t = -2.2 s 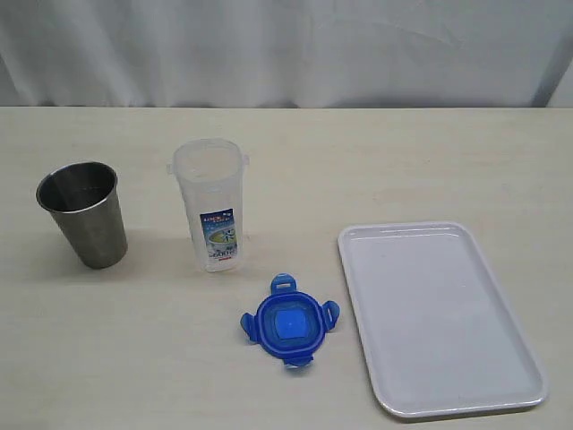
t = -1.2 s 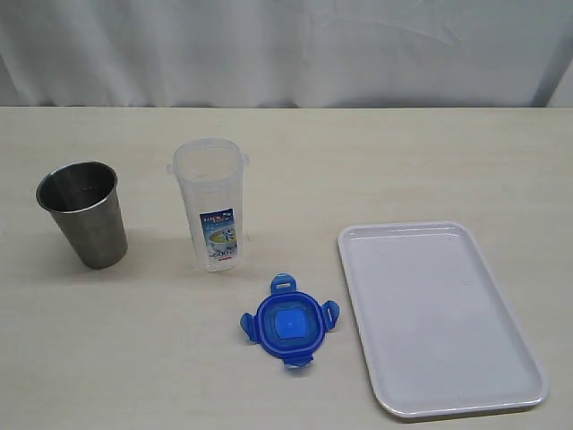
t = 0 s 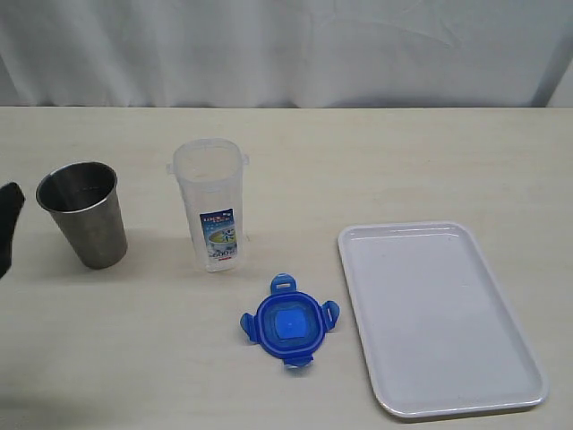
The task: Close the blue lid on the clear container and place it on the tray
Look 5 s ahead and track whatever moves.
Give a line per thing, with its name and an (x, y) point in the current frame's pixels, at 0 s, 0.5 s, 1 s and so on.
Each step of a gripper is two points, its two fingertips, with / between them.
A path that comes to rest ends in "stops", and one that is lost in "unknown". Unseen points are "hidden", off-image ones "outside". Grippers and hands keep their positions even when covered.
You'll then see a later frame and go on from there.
steel cup: (85, 215) (85, 215) (85, 215) (85, 215) (87, 213) (87, 211) (85, 202) (80, 161) (86, 112) (111, 96) (134, 96)
robot's left gripper: outside/(20, 189) (10, 211)/(88, 225) (35, 220)/(108, 236) (59, 208)/(126, 223) (68, 205)/(132, 220) (77, 208)/(128, 222) (79, 207)/(129, 220) (70, 160)/(124, 174) (85, 102)/(137, 122) (121, 82)/(171, 113) (131, 89)/(178, 124)

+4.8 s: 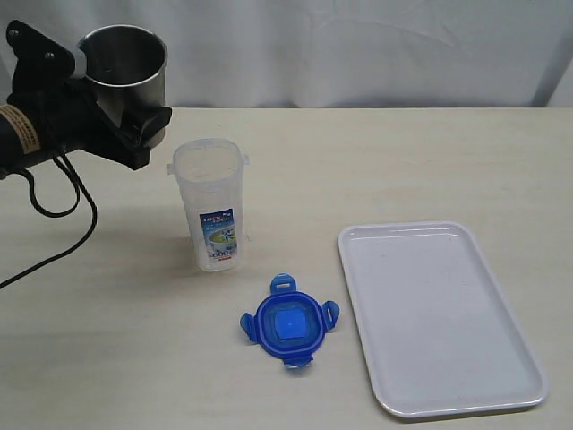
steel cup: (125, 86) (143, 106) (148, 106) (149, 104) (152, 108) (150, 106) (130, 97) (101, 90) (94, 97) (105, 120) (105, 120)
robot's left gripper: (122, 81)/(171, 114) (140, 97)/(183, 137) (142, 90)/(181, 140) (141, 79)/(177, 136) (143, 76)/(174, 137) (143, 76)/(175, 137) (100, 70)/(154, 101) (91, 93)/(141, 100) (84, 100)/(129, 104) (93, 121)/(137, 126) (93, 121)/(137, 126)

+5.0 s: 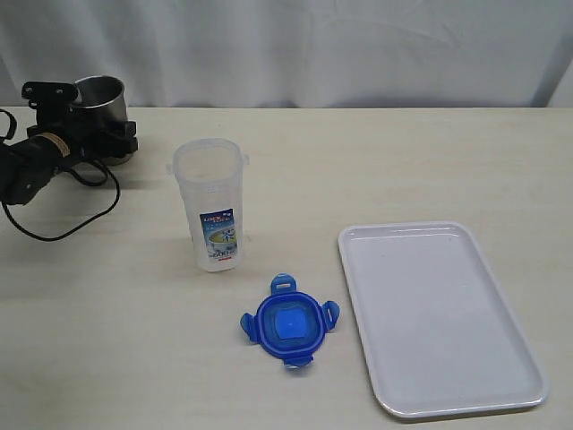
robot's left gripper: (93, 121)/(137, 126) (89, 112)/(143, 117) (89, 113)/(143, 119) (87, 115)/(141, 118) (103, 125)/(156, 137) (72, 134)/(127, 145) (52, 138)/(113, 150) (55, 157)/(116, 163) (55, 196)/(117, 206) (13, 198)/(85, 198) (57, 200)/(95, 200)

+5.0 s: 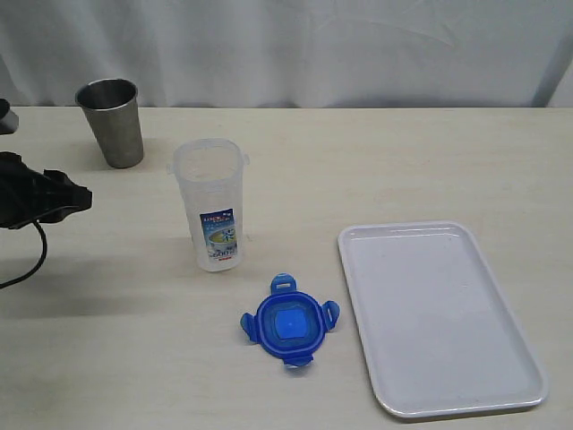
blue lid with four tabs: (290, 322) (290, 322) (290, 322) (290, 322) (290, 322) (290, 322) (290, 322) (290, 322) (291, 322) (298, 328) (307, 344)
robot's left gripper: (57, 200)/(95, 200) (24, 164)/(59, 162) (7, 71)/(39, 58) outside (10, 233)/(49, 229) (125, 326)/(163, 328) (214, 310)/(258, 315) (243, 324)/(288, 329) (243, 340)/(288, 342) (250, 339)/(295, 342) (268, 344)/(275, 344)

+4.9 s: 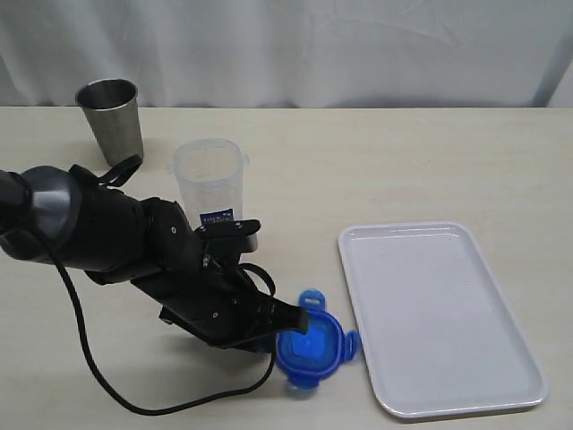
blue lid with four tabs: (309, 342) (300, 353) (298, 355) (306, 303) (284, 69) (222, 18) (172, 43) (178, 81) (166, 83) (183, 82) (193, 83)
robot's left gripper: (265, 343)/(278, 344) (263, 344)/(268, 345) (263, 335)/(267, 337) (271, 283)/(276, 287) (247, 11)/(253, 17) outside (144, 3)/(147, 9) (148, 46)/(151, 52) (142, 55)/(144, 62) (152, 43)/(154, 50) (167, 47)/(170, 53)

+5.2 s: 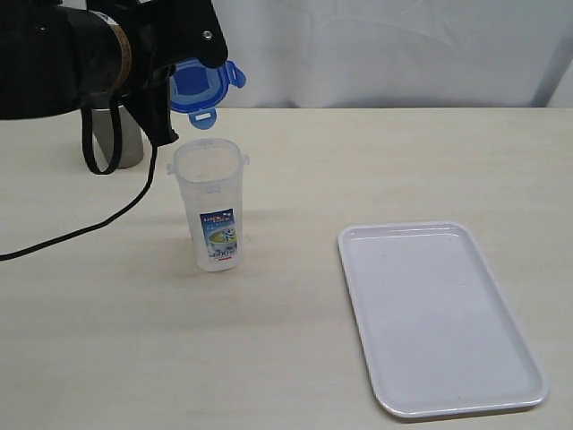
blue lid with four tabs: (195, 83) (192, 96) (191, 102) (202, 101) (202, 101) (204, 113) (206, 129) (205, 144) (203, 151) (208, 134) (213, 117)
robot's left gripper: (168, 47)/(171, 54) (161, 63)/(163, 70) (167, 69)/(169, 75) (176, 64)/(177, 71) (186, 73)/(187, 79) (183, 90)/(184, 97) (186, 109)/(187, 115) (181, 115)/(183, 122) (177, 128)/(178, 135) (184, 97)/(185, 104) (208, 99)/(209, 106)

